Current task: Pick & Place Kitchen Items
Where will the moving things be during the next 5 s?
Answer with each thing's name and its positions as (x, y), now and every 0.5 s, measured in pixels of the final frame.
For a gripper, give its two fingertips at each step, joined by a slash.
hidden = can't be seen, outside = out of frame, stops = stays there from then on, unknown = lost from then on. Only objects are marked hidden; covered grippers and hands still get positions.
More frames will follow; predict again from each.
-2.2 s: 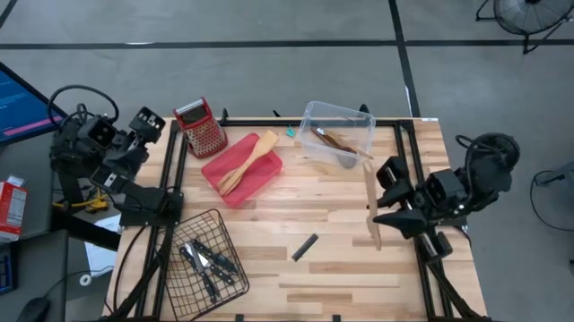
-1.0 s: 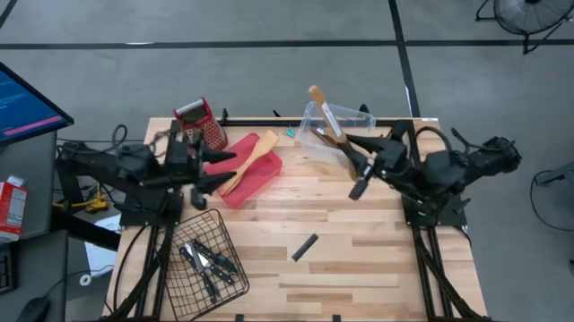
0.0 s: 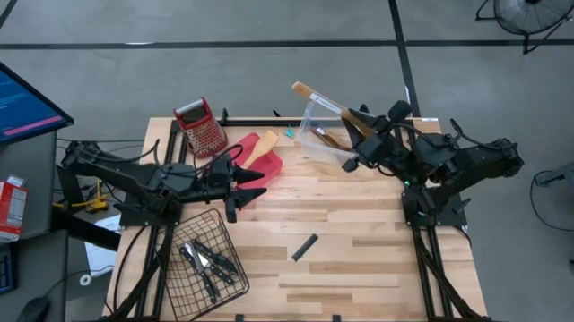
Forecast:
wooden fork spatula with white label: (339, 113) (345, 119) (352, 126) (356, 132) (349, 135) (344, 139) stops
robot's left gripper: (265, 175)/(267, 188) (264, 173)/(267, 185) (264, 171)/(267, 184) (264, 166)/(267, 179) (263, 164)/(267, 177) (263, 164)/(267, 177) (213, 128)/(214, 134) (193, 126)/(193, 126) (186, 140)/(186, 140) (198, 166)/(198, 166) (205, 169)/(205, 169)
robot's right gripper: (344, 116)/(349, 109) (367, 102)/(373, 97) (361, 129)/(365, 123) (352, 127)/(354, 122) (342, 137)/(344, 131) (337, 140)/(340, 131) (338, 106)/(341, 92) (385, 111)/(385, 110) (376, 141)/(376, 140) (365, 165)/(365, 164) (381, 167)/(381, 167)

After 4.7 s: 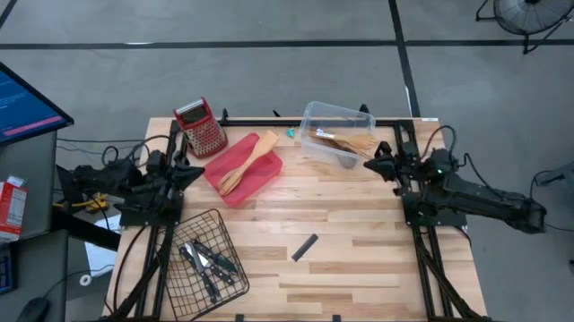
robot's left gripper: (205, 170)/(205, 170) (204, 169)/(204, 169) (205, 170)/(205, 170) (218, 182)/(218, 182) (224, 191)/(224, 191) (225, 197)/(225, 197) (227, 199)/(227, 199) (227, 199)/(227, 199) (223, 191)/(223, 191) (223, 173)/(223, 174) (223, 174)/(223, 174)
robot's right gripper: (363, 163)/(363, 163) (385, 170)/(385, 170) (380, 183)/(380, 183) (369, 191)/(369, 191) (364, 195)/(364, 195) stops

